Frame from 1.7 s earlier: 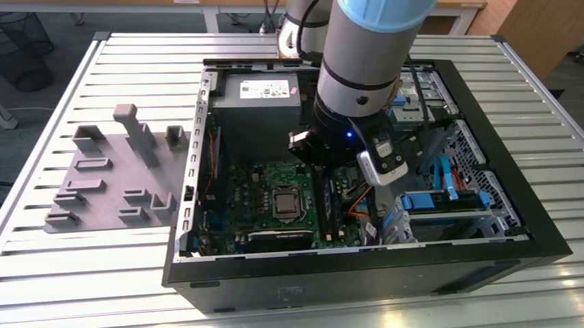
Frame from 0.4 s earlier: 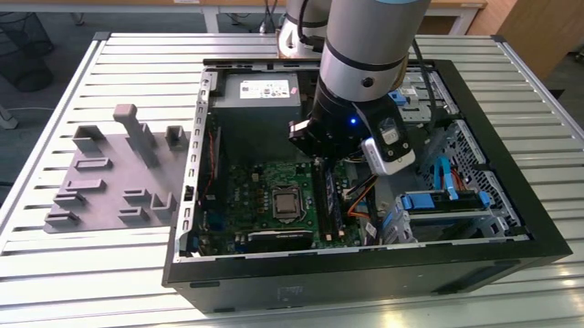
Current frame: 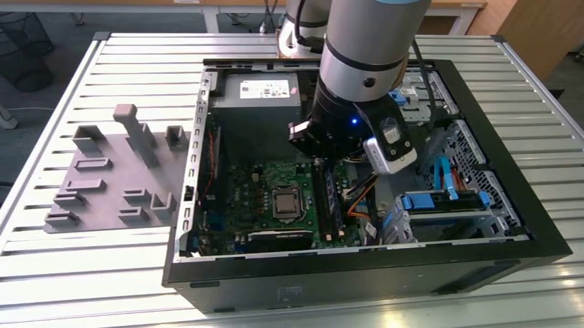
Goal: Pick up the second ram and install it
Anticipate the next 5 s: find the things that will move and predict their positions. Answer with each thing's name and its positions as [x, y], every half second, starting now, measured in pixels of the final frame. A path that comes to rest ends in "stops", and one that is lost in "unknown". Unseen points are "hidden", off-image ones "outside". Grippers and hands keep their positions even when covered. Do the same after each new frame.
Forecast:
RAM stick: [330, 182] [330, 183] [330, 184] [330, 185] [330, 186] [330, 187] [329, 189] [329, 189] [328, 191] stops

